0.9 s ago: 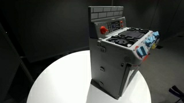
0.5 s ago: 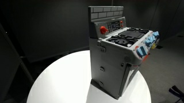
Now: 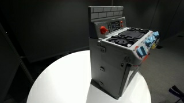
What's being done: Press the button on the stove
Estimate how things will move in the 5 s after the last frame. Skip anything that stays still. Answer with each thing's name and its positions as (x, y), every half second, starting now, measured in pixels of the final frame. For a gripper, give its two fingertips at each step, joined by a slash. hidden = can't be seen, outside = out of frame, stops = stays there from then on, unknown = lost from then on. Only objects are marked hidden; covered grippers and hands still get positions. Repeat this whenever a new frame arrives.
black robot gripper: outside outside (145, 23)/(153, 22) (140, 23)/(148, 22) (138, 24)/(146, 23) (135, 22)/(143, 21) (131, 23)/(139, 22) (127, 23)/(135, 23) (124, 23)/(132, 22) (122, 23)/(130, 22) (123, 23)/(130, 22)

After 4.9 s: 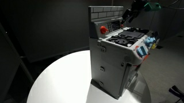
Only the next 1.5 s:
black robot gripper: (122, 23)/(129, 22) (127, 23)/(134, 22) (139, 23)/(147, 22) (148, 22)/(155, 22)

